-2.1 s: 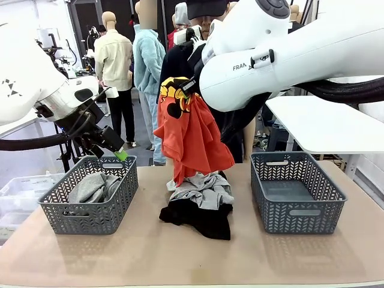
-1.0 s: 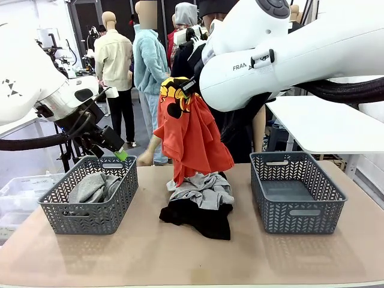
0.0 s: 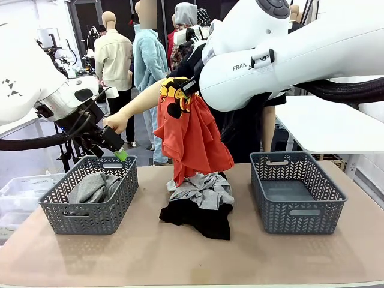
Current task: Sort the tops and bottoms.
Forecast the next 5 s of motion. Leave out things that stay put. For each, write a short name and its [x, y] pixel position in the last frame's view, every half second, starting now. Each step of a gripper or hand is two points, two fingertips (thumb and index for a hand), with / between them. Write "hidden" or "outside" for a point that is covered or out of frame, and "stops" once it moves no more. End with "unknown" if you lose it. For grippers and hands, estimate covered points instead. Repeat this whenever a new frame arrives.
red Mickey Mouse garment: [191, 130] [191, 130] [191, 130] [186, 130] [152, 125] [110, 121] [103, 129] [99, 150] [97, 174] [97, 178] [96, 182]
robot's left gripper: [124, 159]/[102, 156] [124, 159]/[102, 156] [100, 147]/[78, 144] [62, 136]/[40, 134] stops
robot's right gripper: [188, 94]/[185, 95] [188, 94]/[185, 95] [188, 93]/[185, 95] [188, 94]/[185, 96] [145, 89]/[141, 91] [108, 74]/[104, 75] [98, 78]/[95, 79] [107, 116]/[104, 116] [106, 153]/[104, 153] [103, 170]/[101, 170] [106, 165]/[99, 167]

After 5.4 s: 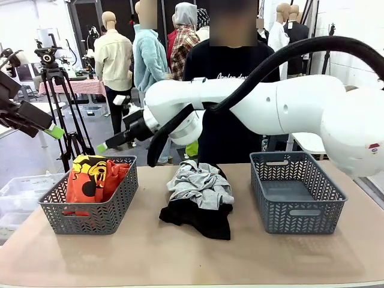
robot's left gripper: [60, 136]/[37, 134] [60, 136]/[37, 134] [60, 136]/[37, 134] [60, 136]/[37, 134] [60, 136]/[37, 134] [60, 136]/[37, 133] [60, 135]/[37, 133] [60, 135]/[37, 133] [60, 135]/[37, 133] [61, 136]/[38, 134] [134, 151]/[114, 143]
robot's right gripper: [110, 145]/[98, 149] [113, 140]/[100, 143] [112, 142]/[99, 145] [112, 142]/[99, 145] [118, 130]/[103, 133] [149, 116]/[131, 121] [182, 102]/[158, 105] [188, 101]/[164, 105] [237, 115]/[215, 118] [258, 103]/[234, 103] [257, 106]/[233, 106]

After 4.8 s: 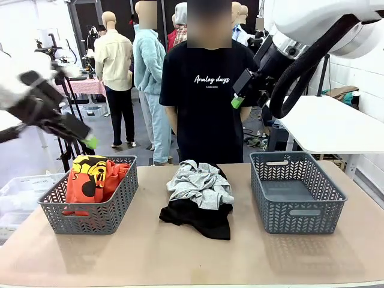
robot's left gripper: [99, 146]/[78, 142] [157, 150]/[138, 141] [154, 146]/[135, 137] [158, 155]/[141, 141] [187, 161]/[171, 150] [198, 175]/[182, 167] [203, 176]/[186, 169] [199, 166]/[181, 157] [207, 174]/[188, 167] [205, 176]/[186, 171] [201, 181]/[186, 177]

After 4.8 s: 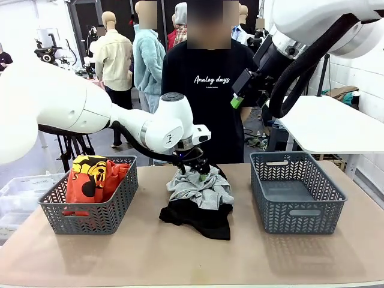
light gray garment: [200, 185] [200, 185] [200, 185] [202, 183] [200, 169] [195, 156] stops
hand on the left: outside outside outside outside outside outside outside outside [118, 134]/[114, 141] [103, 118]/[97, 128] [105, 126]/[99, 136]
robot's left gripper: [202, 180]/[184, 174] [198, 183]/[189, 180] [194, 181]/[193, 180] [196, 179]/[195, 178] [194, 137]/[192, 136] [184, 104]/[182, 103] [183, 110]/[181, 110] stops

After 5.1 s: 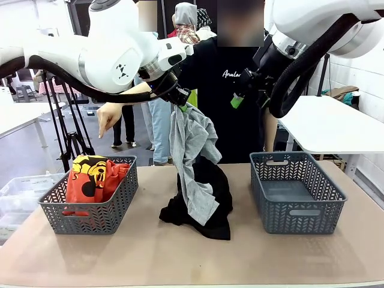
red Mickey Mouse garment: [96, 185] [96, 185] [96, 185] [96, 185] [96, 186] [96, 188] [96, 190] [96, 192] stops
light gray garment: [194, 158] [169, 141] [114, 122] [91, 139] [95, 139] [92, 155] [89, 169] [91, 177] [94, 184] [91, 184] [89, 183]
hand on the left: [106, 127]/[100, 138] [107, 126]/[101, 137] [112, 128]/[109, 138] [146, 143]/[148, 149] outside outside outside outside outside outside outside
robot's left gripper: [184, 110]/[182, 109] [171, 85]/[169, 85] [97, 61]/[95, 61] [73, 83]/[71, 82] [74, 84]/[72, 84] [84, 132]/[82, 132] [87, 143]/[85, 143] [96, 164]/[94, 164] [111, 183]/[109, 184] [101, 187]/[99, 188] [98, 177]/[91, 177]

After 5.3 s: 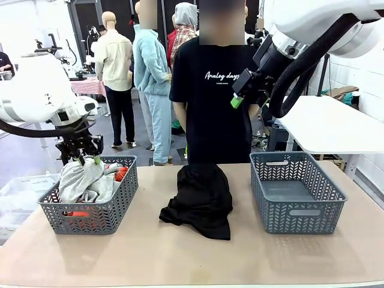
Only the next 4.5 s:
robot's left gripper: [97, 163]/[83, 164] [99, 155]/[74, 157] [100, 154]/[73, 157] [100, 154]/[73, 157] [100, 154]/[73, 157] [95, 127]/[72, 123] [75, 127]/[59, 121] stops
robot's right gripper: [257, 106]/[233, 105] [257, 106]/[233, 105] [257, 106]/[233, 105] [257, 106]/[233, 105] [257, 106]/[233, 105] [257, 106]/[233, 105] [257, 106]/[233, 105] [249, 110]/[227, 109] [214, 148]/[197, 148] [214, 175]/[200, 178]

